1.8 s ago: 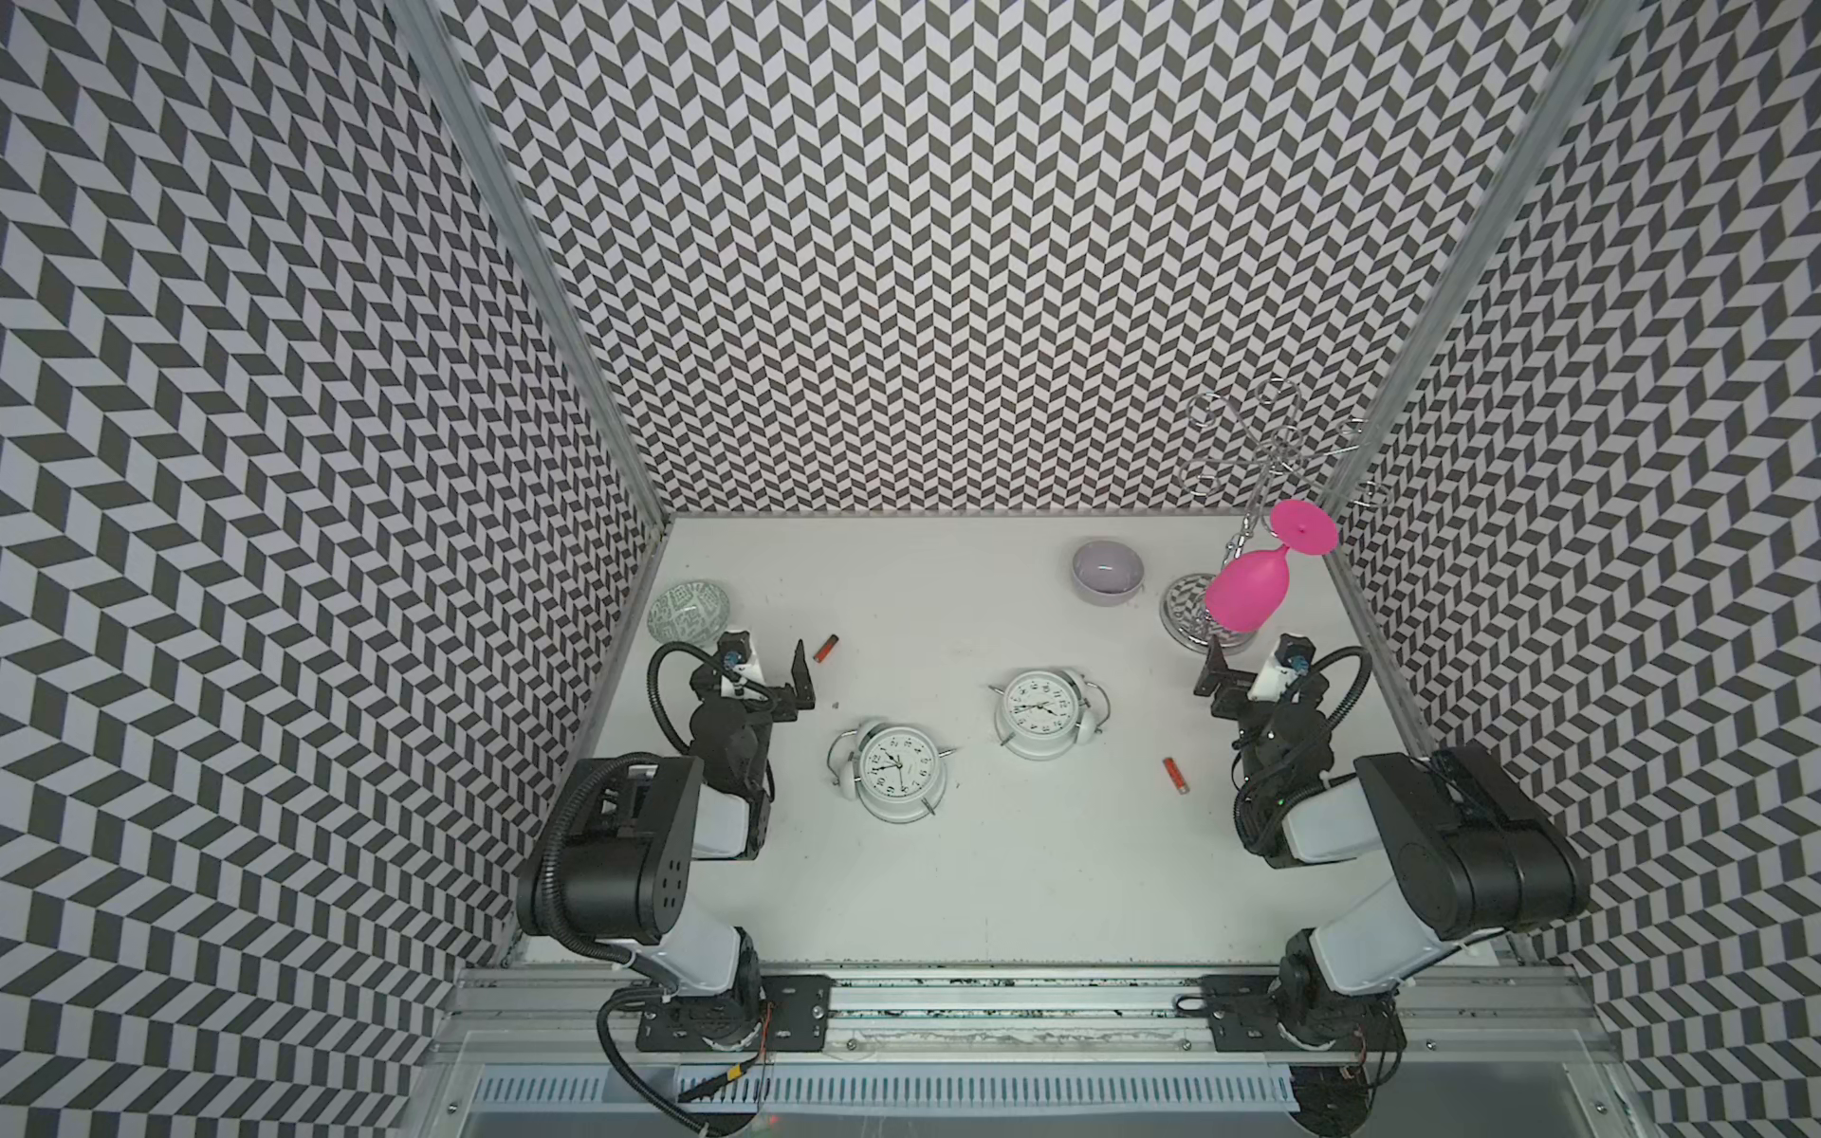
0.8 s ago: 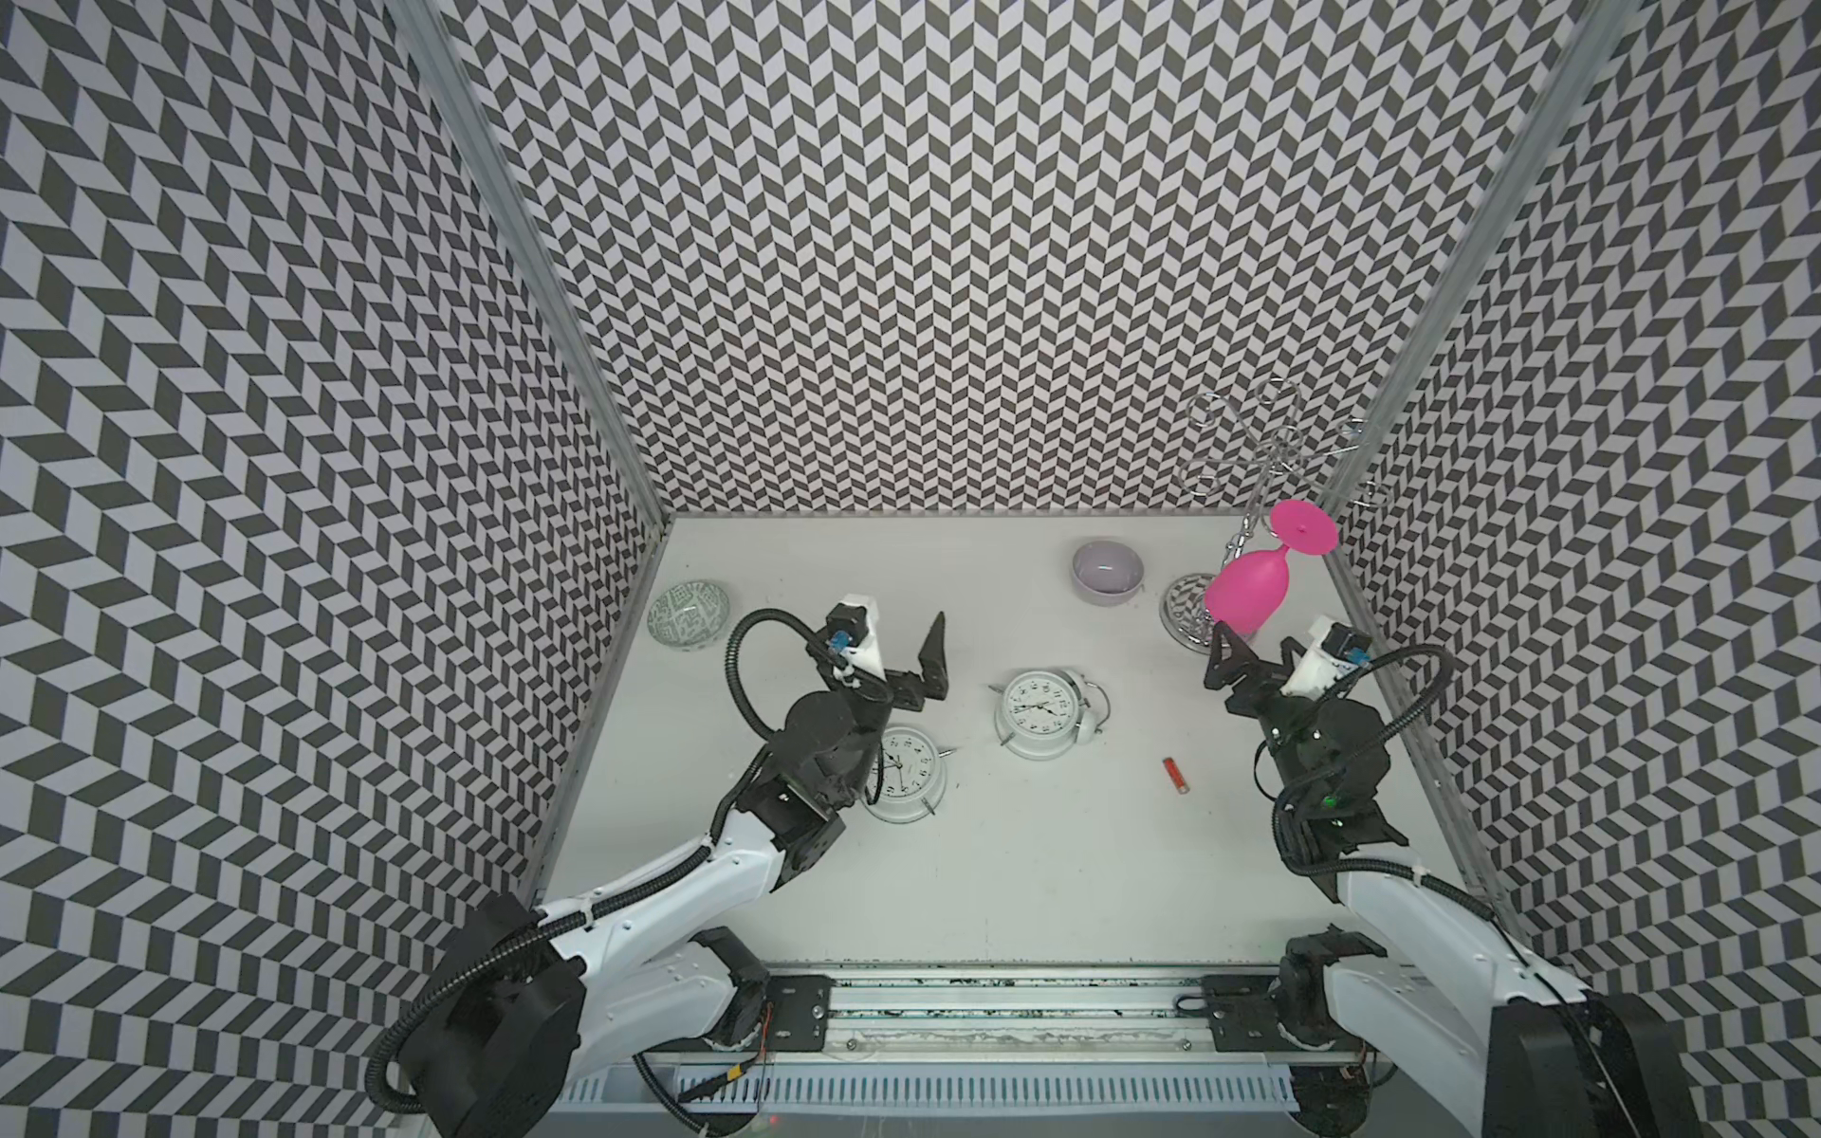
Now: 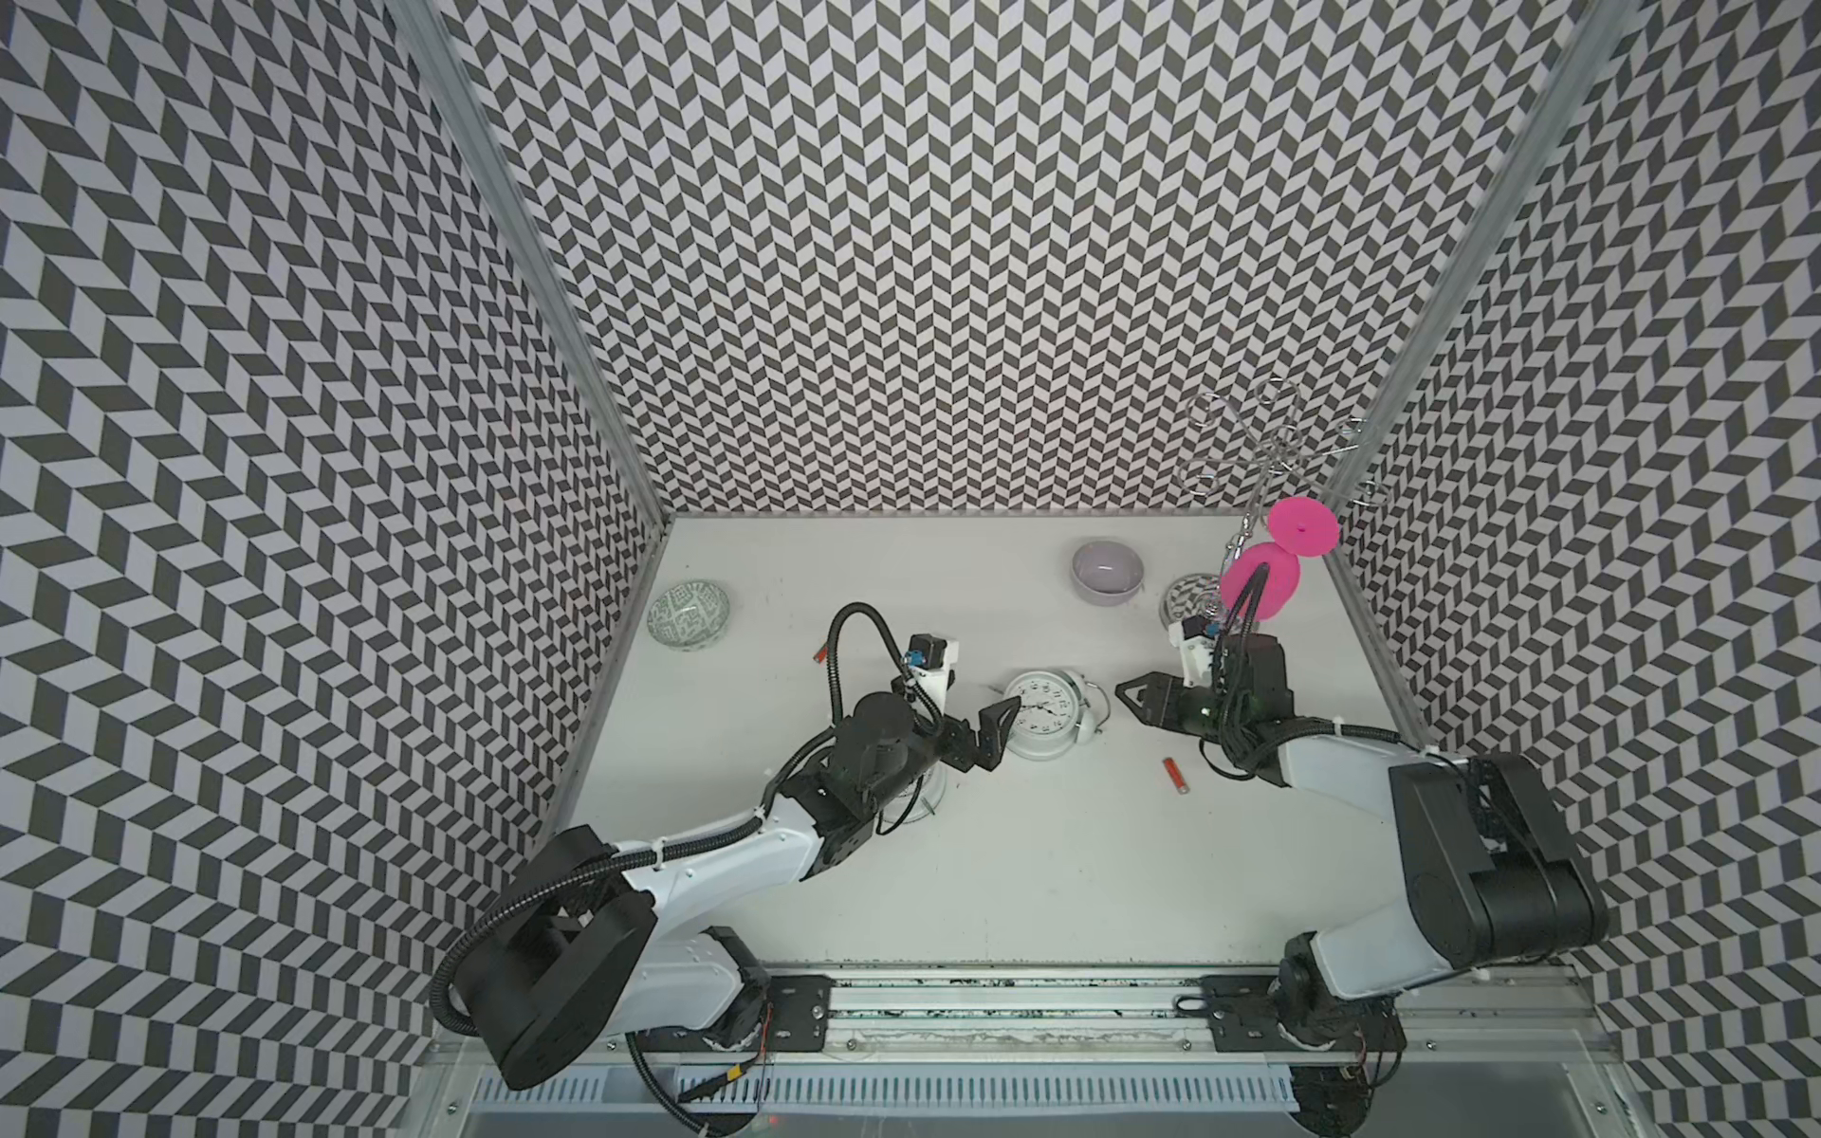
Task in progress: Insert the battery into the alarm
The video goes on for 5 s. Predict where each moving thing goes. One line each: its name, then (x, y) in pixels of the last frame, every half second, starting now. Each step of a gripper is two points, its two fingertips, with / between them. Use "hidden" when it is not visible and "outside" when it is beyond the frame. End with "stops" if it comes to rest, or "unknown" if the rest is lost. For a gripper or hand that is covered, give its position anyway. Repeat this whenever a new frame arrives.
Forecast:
white twin-bell alarm clock: (1047, 711) (1047, 711) (1045, 716) (1061, 721) (1111, 701) (1151, 674) (1102, 683) (1069, 685) (1058, 695) stops
robot's left gripper: (954, 673)/(1016, 698) (948, 672)/(1010, 694) (944, 671)/(1006, 692) (943, 671)/(1005, 693) (944, 672)/(1006, 694) (941, 672)/(1003, 687) (900, 667)/(961, 664) (856, 652)/(915, 639) (850, 653)/(911, 642) (905, 668)/(965, 666) (945, 672)/(1003, 678)
robot's right gripper: (1115, 689)/(1137, 695) (1102, 705)/(1115, 709) (1099, 704)/(1101, 704) (1110, 710)/(1112, 711) (1148, 677)/(1151, 678) (1140, 641)/(1144, 641) (1080, 648)/(1083, 647) (1017, 689)/(1020, 687) (976, 722)/(991, 713) (1002, 664)/(1045, 646) (1066, 654)/(1096, 649)

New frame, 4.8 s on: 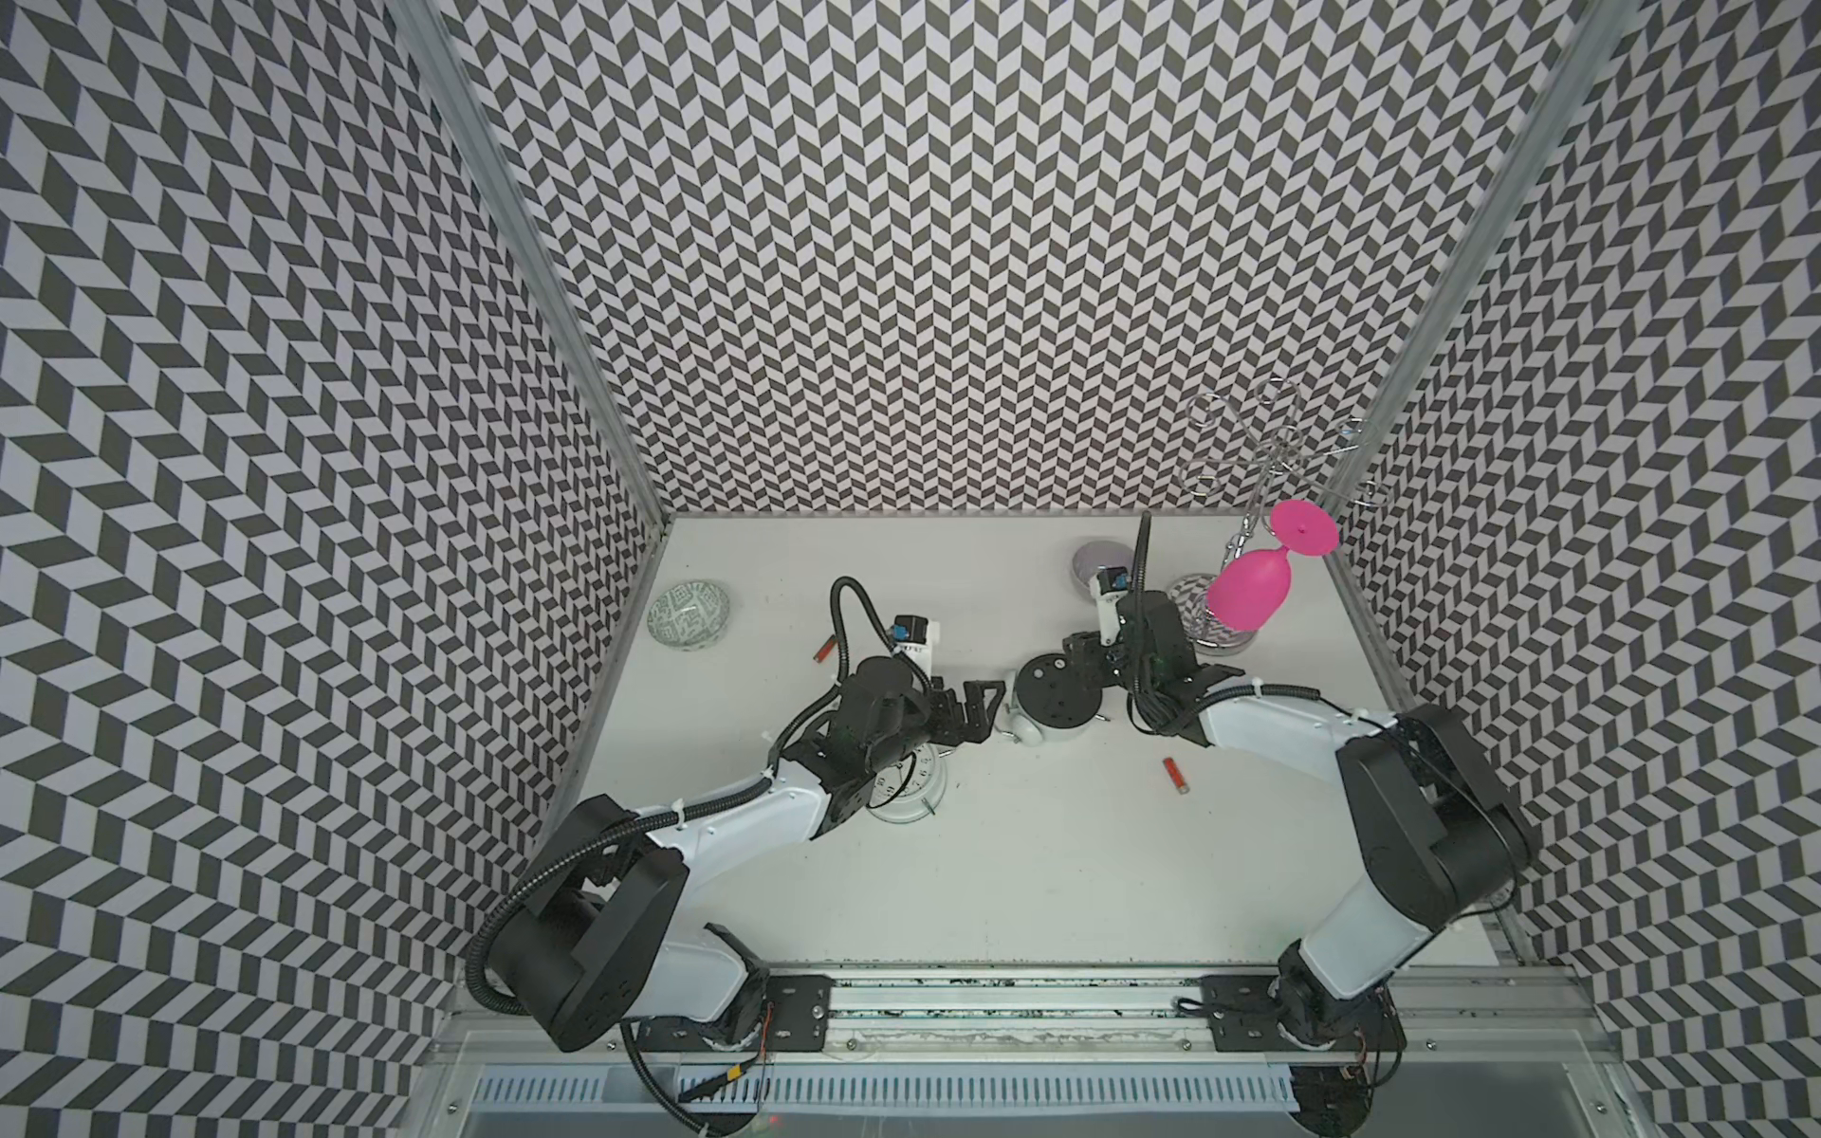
robot's left gripper: (942, 679)/(1000, 684) (946, 675)/(1004, 681) (970, 678)/(1027, 682) (977, 698)/(1034, 701) stops
robot's right gripper: (1063, 643)/(1097, 637) (1065, 663)/(1085, 660) (1067, 676)/(1080, 675) (1069, 664)/(1097, 664) (1059, 680)/(1083, 681) (1057, 692)/(1084, 692) (1055, 695)/(1091, 695) (1054, 696)/(1090, 698) (1042, 694)/(1073, 696) (1053, 684)/(1088, 688) (1094, 690)/(1111, 693)

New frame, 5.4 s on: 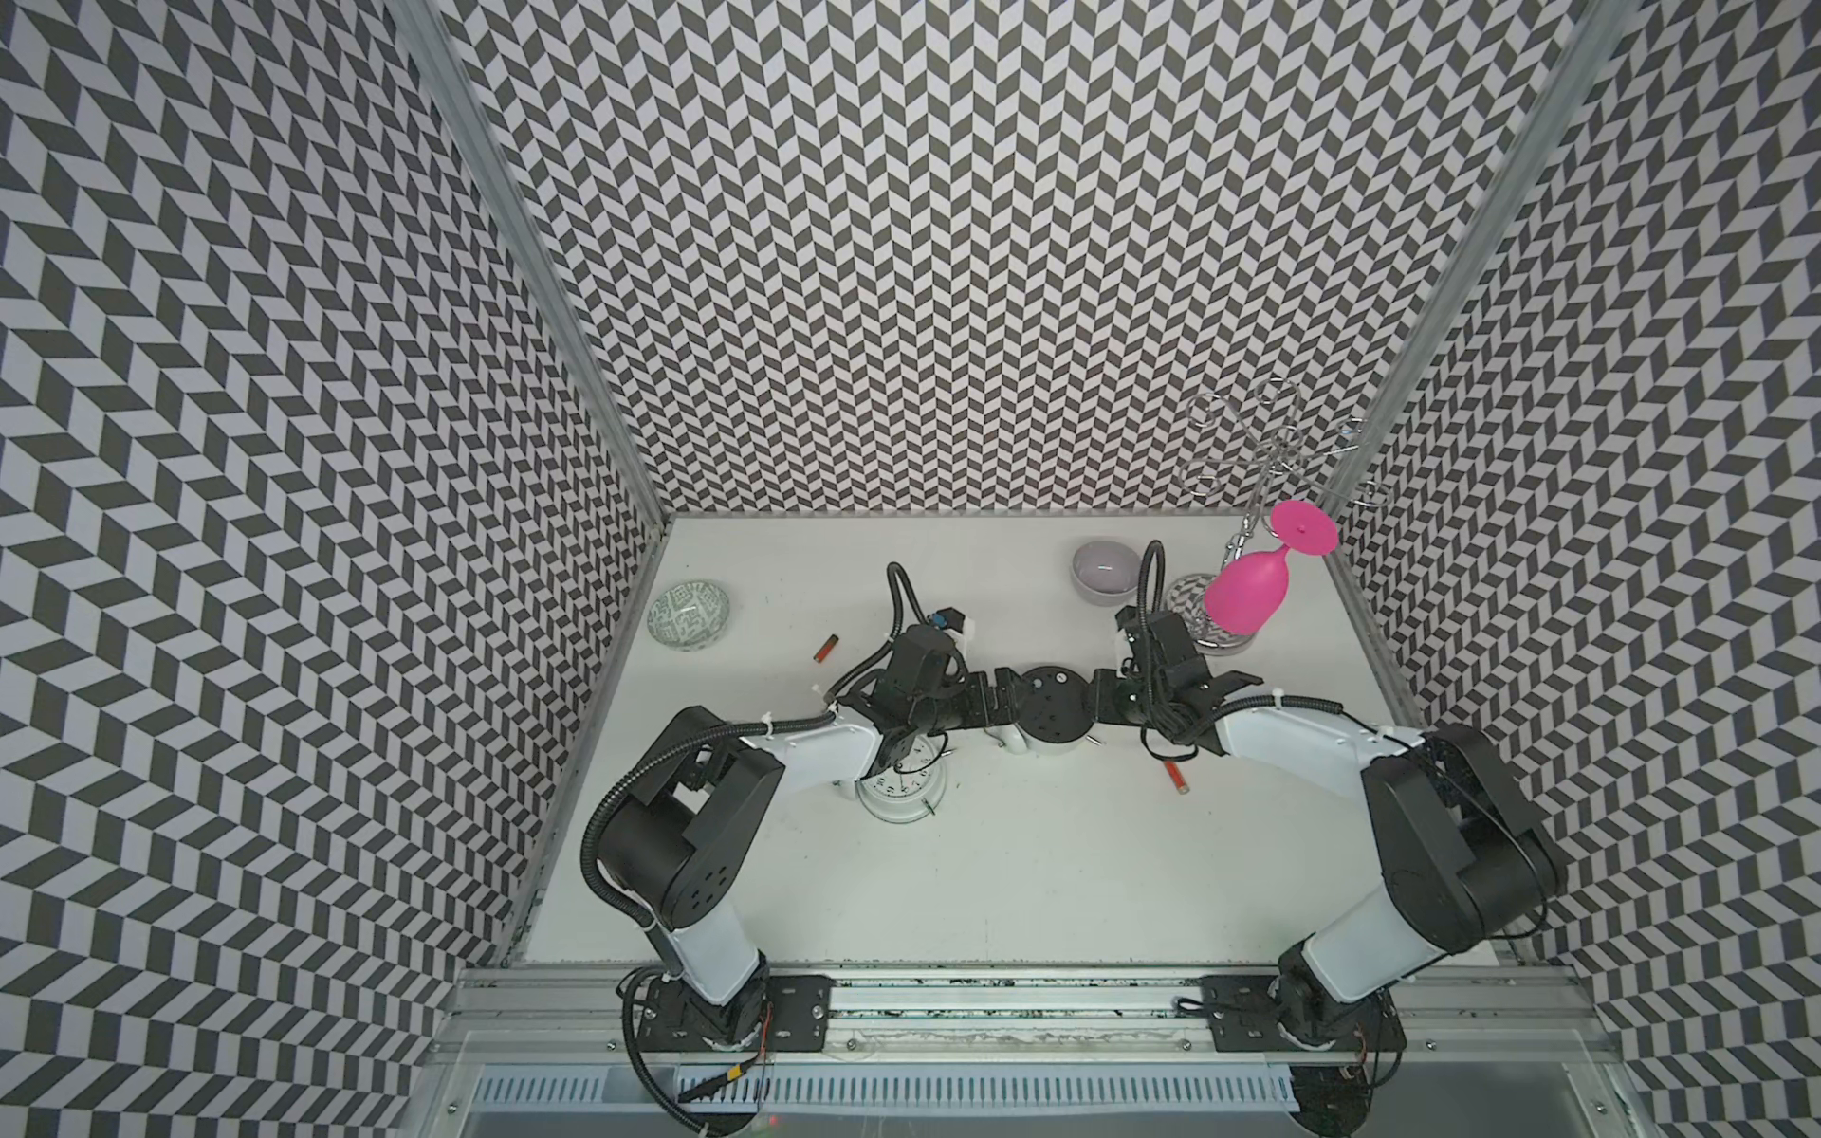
robot's left gripper: (980, 697)/(1033, 689) (945, 725)/(998, 713) (974, 711)/(1026, 700) (982, 715)/(1025, 706) stops
robot's right gripper: (1085, 694)/(1097, 695) (1076, 692)/(1086, 692) (1074, 684)/(1102, 682) (1045, 677)/(1074, 677) (1053, 695)/(1083, 696) (1054, 695)/(1086, 696) (1052, 692)/(1089, 692) (1048, 685)/(1083, 688) (1048, 682)/(1079, 686) (1035, 691)/(1063, 695) (1045, 701)/(1074, 704)

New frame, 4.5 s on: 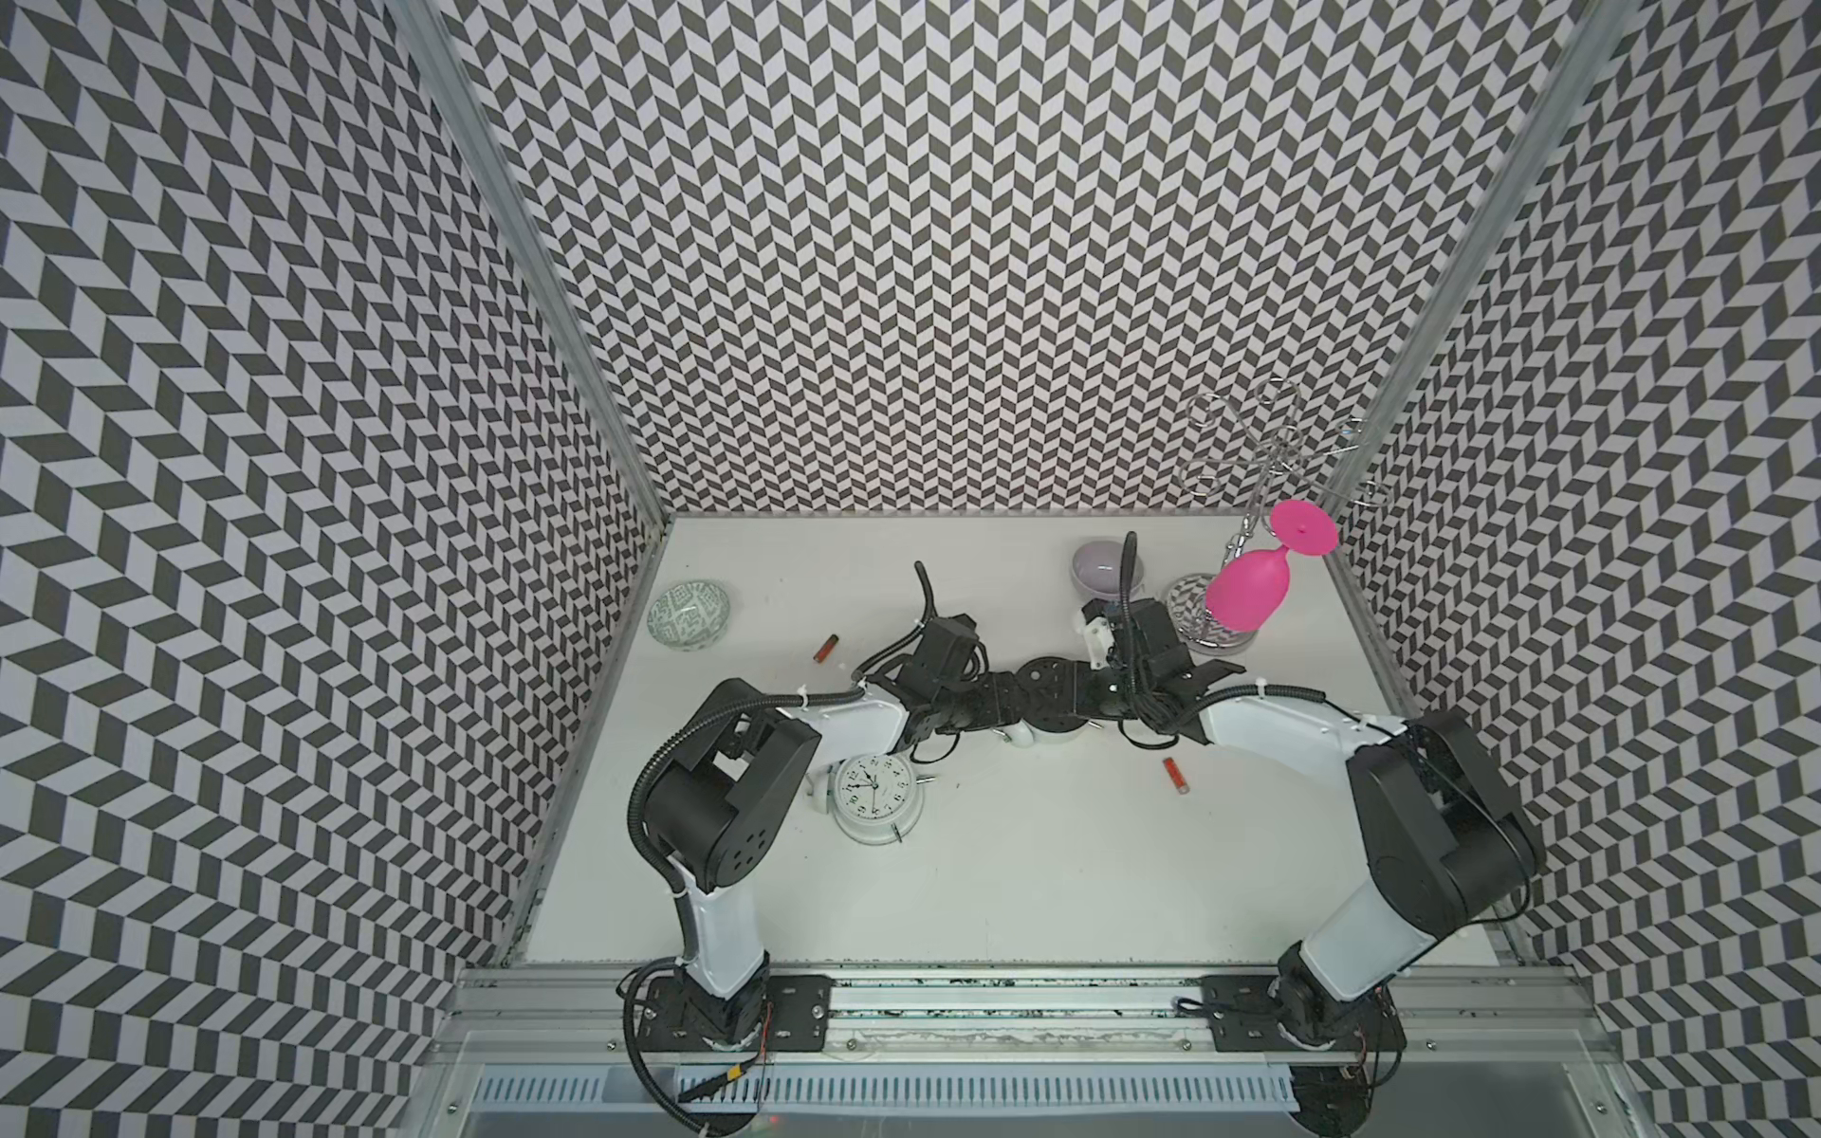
robot's right gripper: (1035, 691)/(1063, 695) (1045, 701)/(1074, 704) (1062, 683)/(1094, 685) (1059, 687)/(1089, 689) (1062, 689)/(1094, 690) (1057, 694)/(1090, 695) (1042, 698)/(1070, 701) (1067, 697)/(1098, 698) (1069, 696)/(1102, 696) (1065, 690)/(1098, 691) (1057, 688)/(1086, 690)

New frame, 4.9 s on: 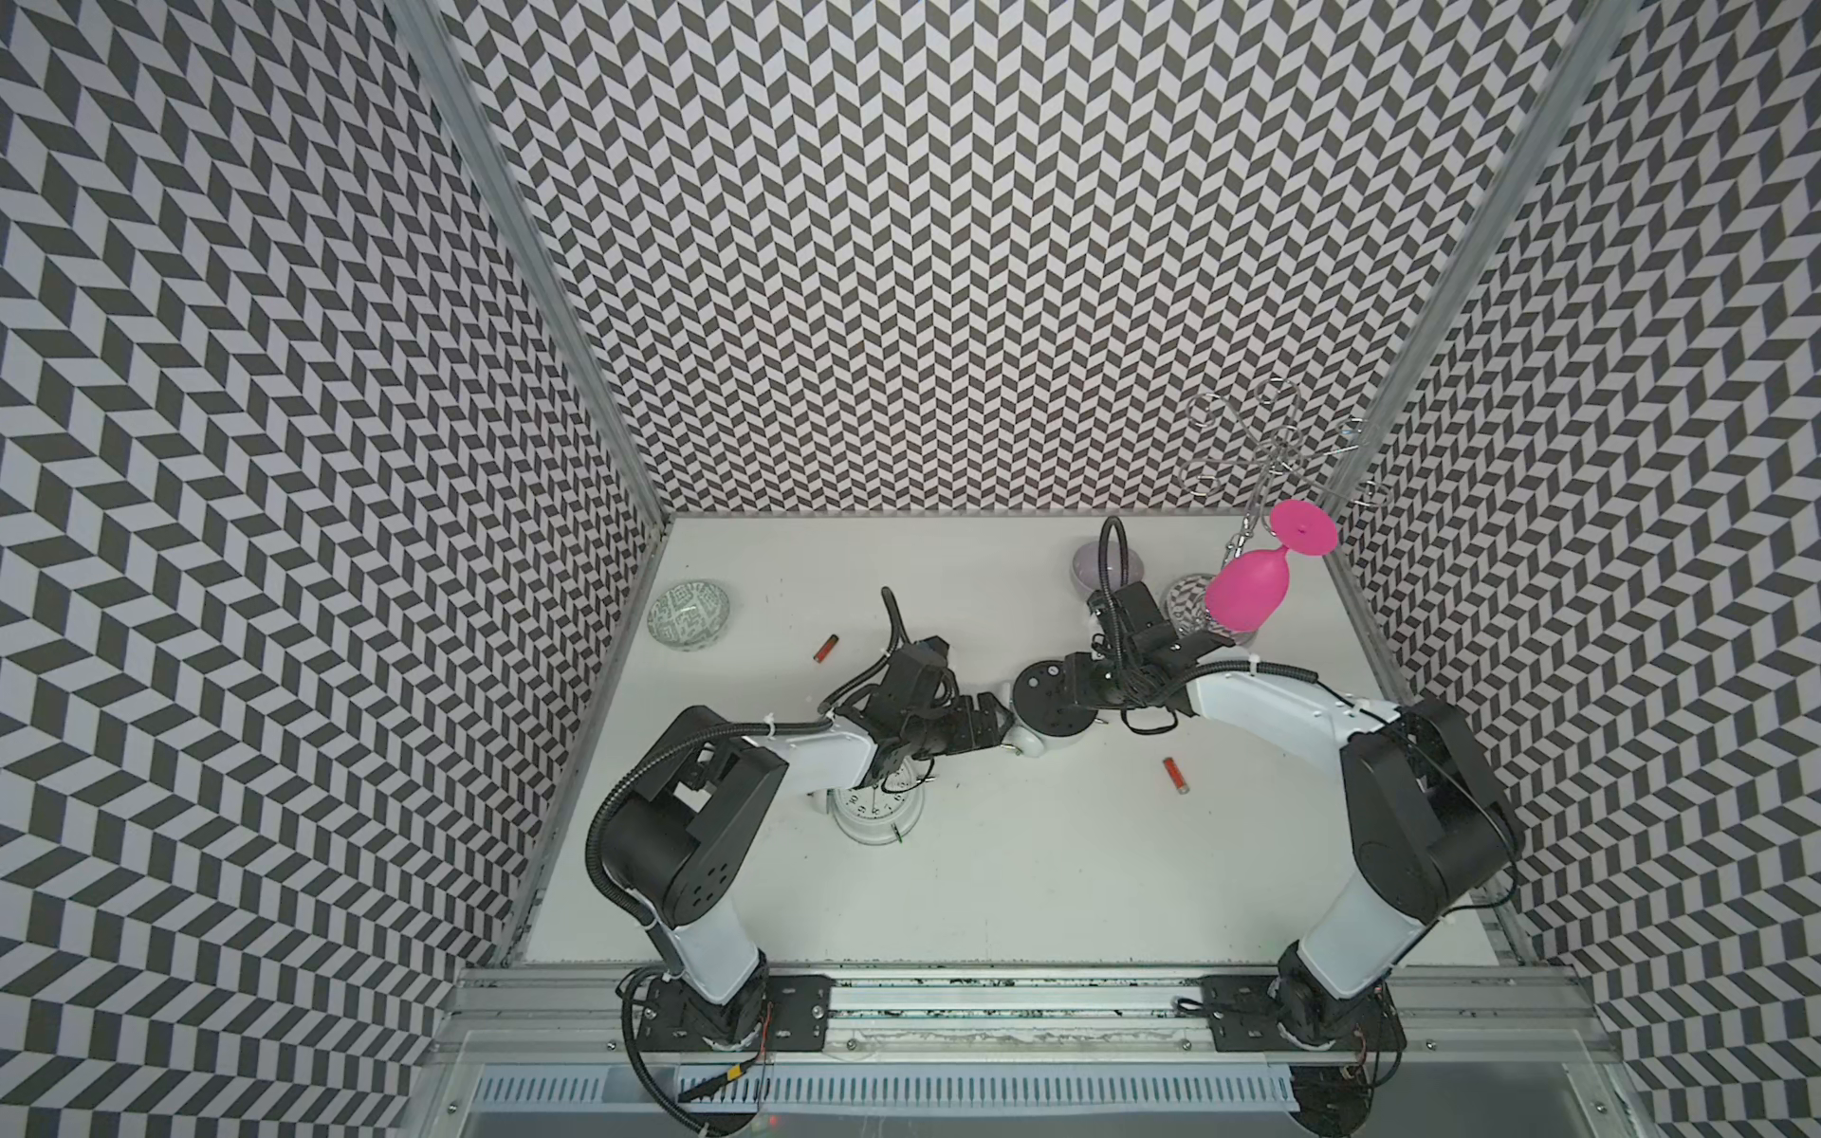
robot's left gripper: (961, 730)/(1011, 719) (979, 735)/(998, 726) (995, 728)/(998, 726) (989, 739)/(991, 738) (991, 743)/(992, 742) (988, 744)/(990, 743) stops
robot's right gripper: (1056, 688)/(1086, 690) (1057, 688)/(1086, 690) (1059, 695)/(1089, 697) (1066, 687)/(1098, 690) (1051, 721)/(1083, 723) (1060, 725)/(1093, 727) (1059, 725)/(1094, 725) (1051, 727)/(1084, 726) (1037, 722)/(1064, 722) (1044, 729)/(1072, 729) (1049, 721)/(1079, 719)

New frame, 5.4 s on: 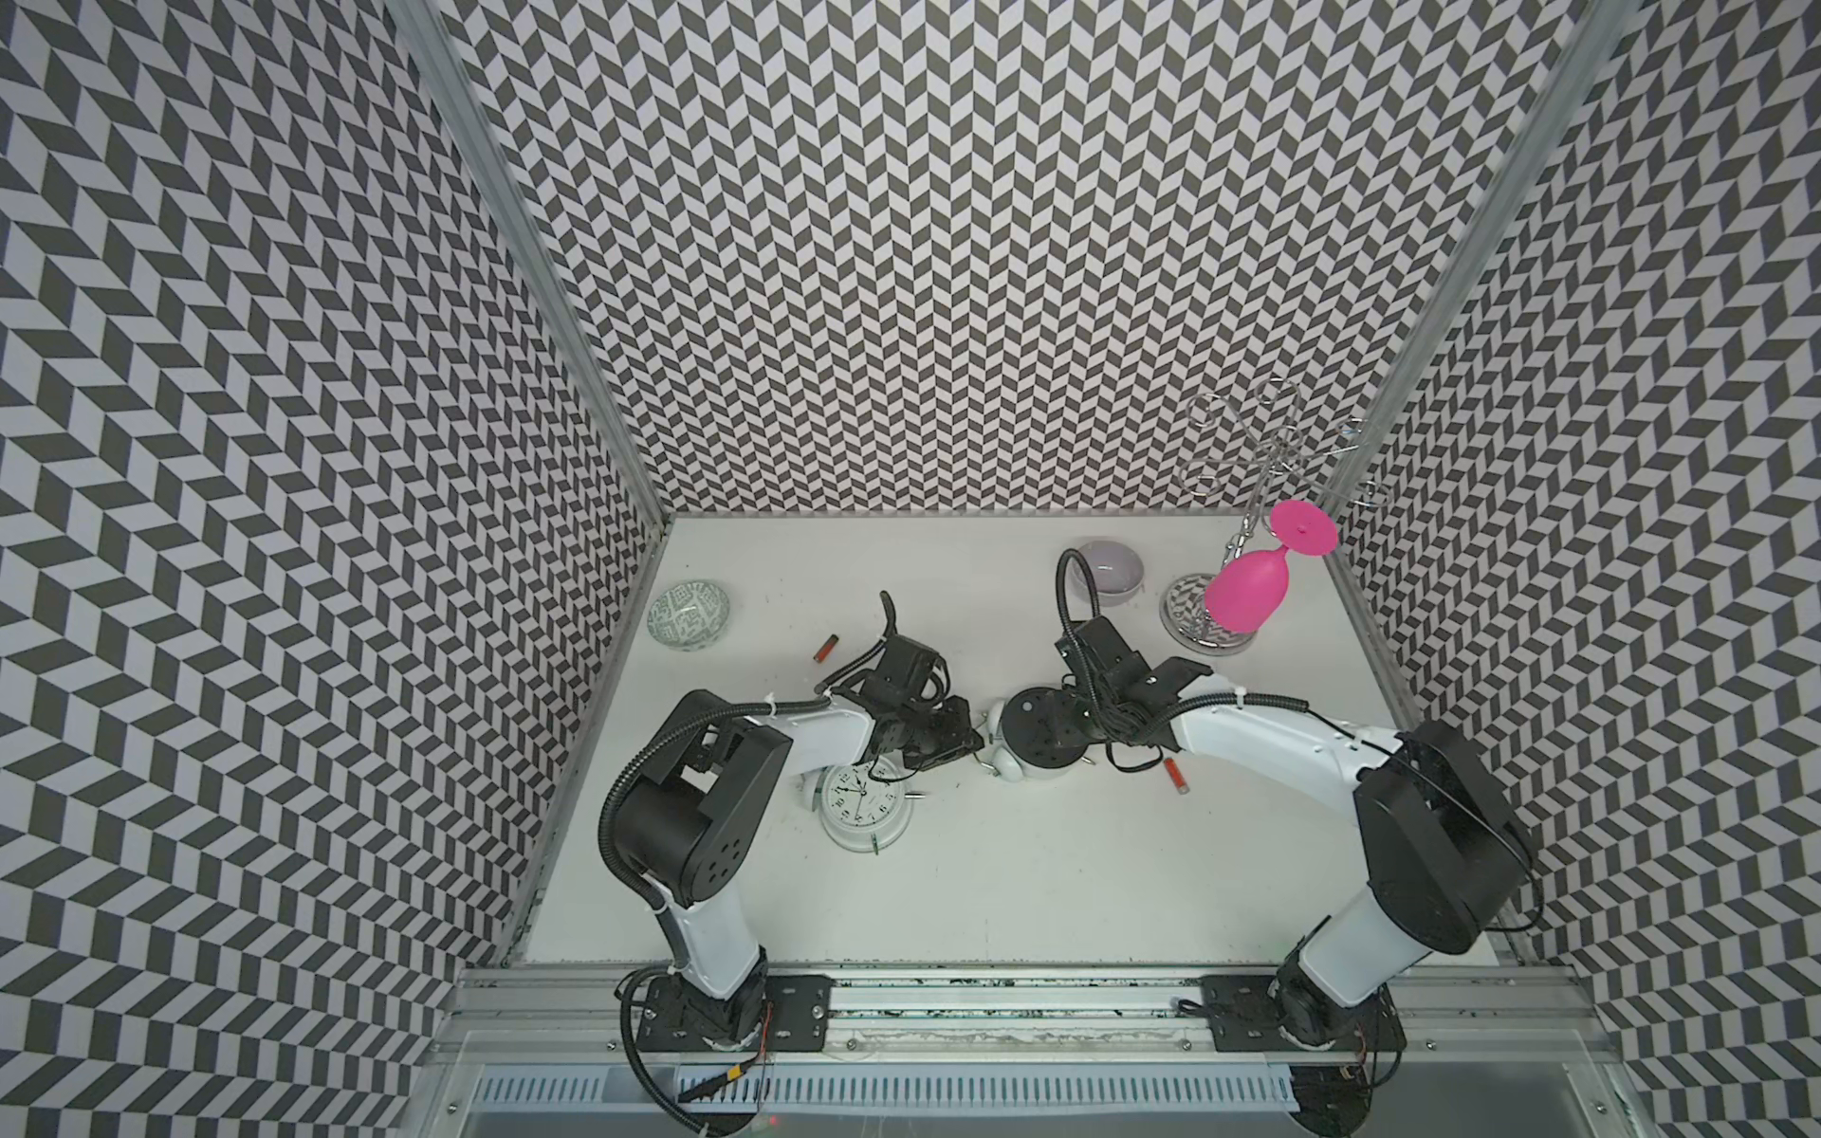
robot's right gripper: (1052, 722)/(1085, 720) (1038, 725)/(1068, 722) (1034, 724)/(1062, 722) (1018, 753)/(1041, 754) (1039, 714)/(1068, 713) (1042, 725)/(1071, 723) (1048, 722)/(1080, 718) (1039, 714)/(1071, 712) (1027, 712)/(1054, 711) (1025, 714)/(1048, 714) (1029, 722)/(1047, 724)

